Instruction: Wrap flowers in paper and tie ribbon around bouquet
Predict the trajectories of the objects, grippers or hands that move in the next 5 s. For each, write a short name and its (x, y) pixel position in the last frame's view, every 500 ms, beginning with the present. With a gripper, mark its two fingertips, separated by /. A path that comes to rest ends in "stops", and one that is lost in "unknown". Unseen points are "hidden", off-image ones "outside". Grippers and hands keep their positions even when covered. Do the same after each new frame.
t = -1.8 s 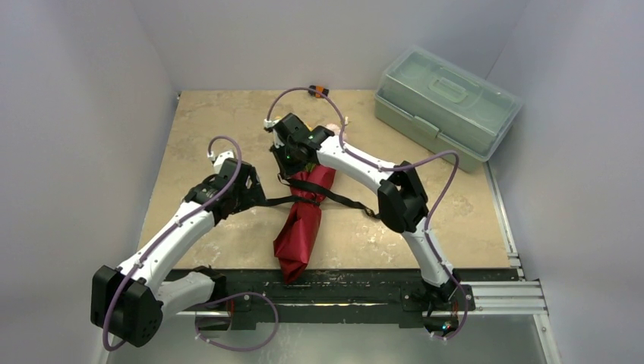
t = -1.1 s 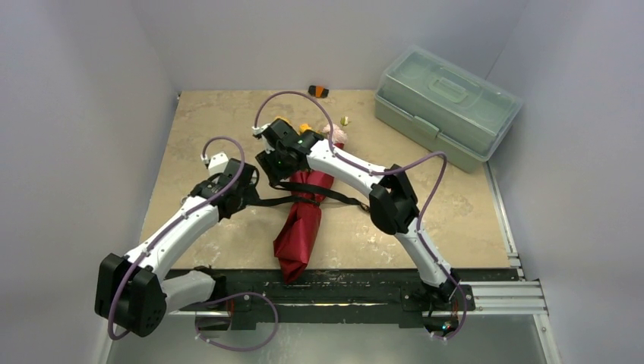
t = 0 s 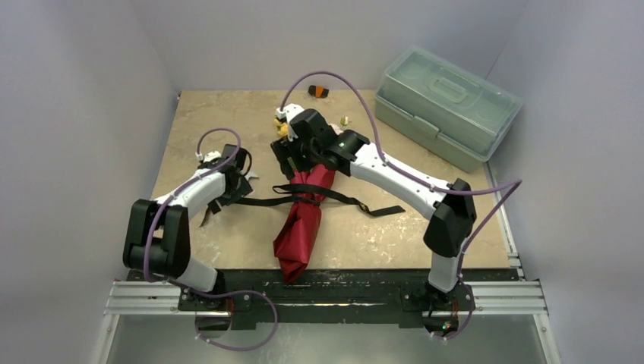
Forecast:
black ribbon: (314, 197) (314, 197) (314, 197) (313, 196) (317, 194) (323, 191) (325, 190) stops
robot's left gripper: (218, 209)/(240, 196) (223, 201)/(240, 189) (233, 197)/(234, 197) (227, 185)/(228, 185) (260, 151)/(261, 151) (303, 127)/(304, 127) (312, 127)/(312, 127) (316, 128)/(317, 128) (324, 125)/(325, 125) (326, 130)/(328, 130) (319, 129)/(333, 124)
robot's right gripper: (284, 169)/(305, 156) (308, 187)/(330, 175) (312, 187)/(334, 174) (315, 182)/(337, 168) (316, 188)/(337, 171) (307, 197)/(319, 179) (308, 198)/(317, 185) (310, 194)/(313, 189) (310, 190)/(310, 190) (311, 189)/(311, 189) (312, 185)/(312, 185)

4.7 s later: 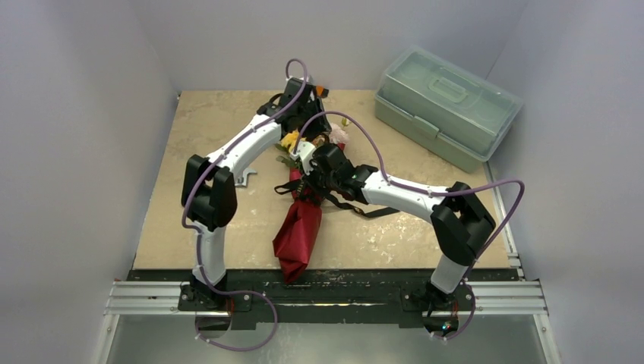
flower bouquet in red wrapping paper: (306, 197) (308, 197) (311, 198) (313, 198) (316, 198) (321, 198) (324, 198) (326, 198) stops
black ribbon: (328, 189) (329, 191) (331, 192) (332, 194) (334, 195) (336, 195) (338, 196) stops
robot's left gripper: (321, 132)/(331, 129) (315, 123)/(331, 120) (286, 144)/(298, 146) (296, 148)/(304, 161) (319, 164)/(322, 179) (328, 167)/(330, 179) (326, 174)/(327, 184) (321, 177)/(323, 188) (316, 161)/(321, 180) (325, 162)/(330, 180) (330, 169)/(334, 183)
robot's right gripper: (312, 185)/(312, 185) (312, 186)/(312, 186) (317, 189)/(317, 189) (323, 186)/(323, 186) (327, 186)/(327, 186) (328, 185)/(328, 185) (332, 183)/(332, 183) (332, 183)/(332, 183) stops

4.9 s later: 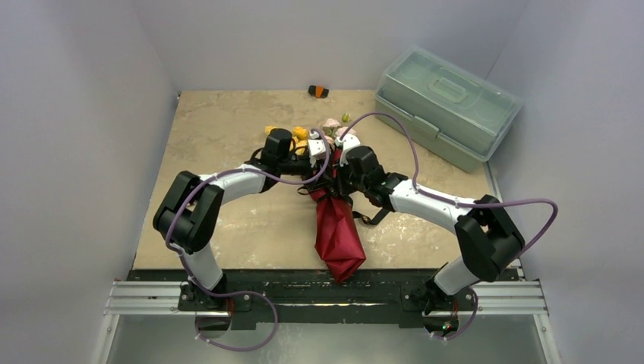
robot's left gripper: (331, 168)/(334, 182) (324, 175)/(328, 189) (325, 174)/(329, 187) (326, 178)/(329, 183) (327, 182)/(328, 183) (329, 188)/(329, 189) (329, 190)/(329, 191) (328, 191)/(328, 191) (328, 190)/(328, 191) (329, 190)/(329, 191) (327, 196)/(327, 197)
robot's right gripper: (336, 181)/(336, 181) (338, 180)/(338, 180) (337, 180)/(337, 180) (335, 181)/(335, 181) (335, 181)/(335, 181) (336, 182)/(336, 182) (336, 182)/(336, 182) (344, 183)/(349, 180) (339, 192)/(343, 189) (335, 191)/(337, 191) (332, 195)/(335, 197)

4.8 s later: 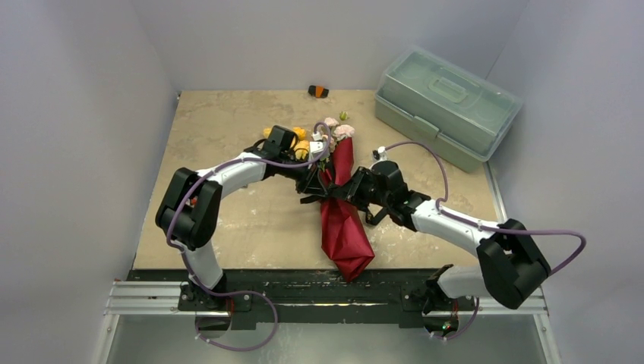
robot's left gripper: (328, 193)/(328, 194) (326, 197)/(326, 198) (325, 197)/(325, 198) (326, 195)/(326, 196) (326, 197)/(326, 198) (327, 196)/(327, 197) (326, 197)/(327, 197) (326, 196)/(326, 197) (326, 197)/(327, 198) (323, 191)/(324, 195) (311, 187)/(313, 192)

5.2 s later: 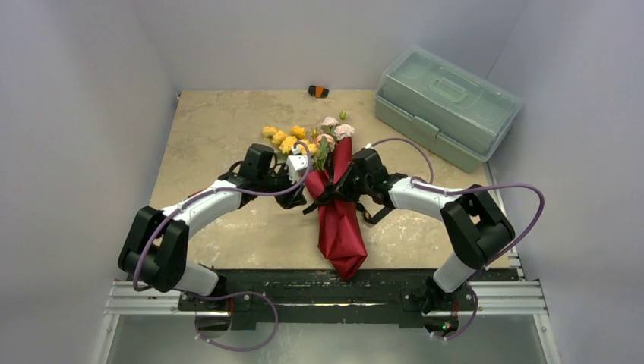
robot's left gripper: (302, 191)/(307, 201) (295, 205)/(303, 225) (303, 199)/(310, 218) (311, 205)/(312, 206) (307, 198)/(307, 199) (309, 191)/(310, 192) (303, 188)/(303, 189) (296, 191)/(296, 191) (288, 196)/(288, 197) (281, 191)/(288, 201) (273, 153)/(298, 172)
robot's right gripper: (329, 192)/(329, 192) (330, 193)/(330, 193) (331, 194)/(331, 194) (331, 194)/(331, 194) (342, 191)/(342, 191) (358, 180)/(358, 180) (371, 177)/(371, 177) (373, 195)/(373, 195) (371, 193)/(371, 193) (371, 195)/(373, 193) (357, 163)/(382, 154)

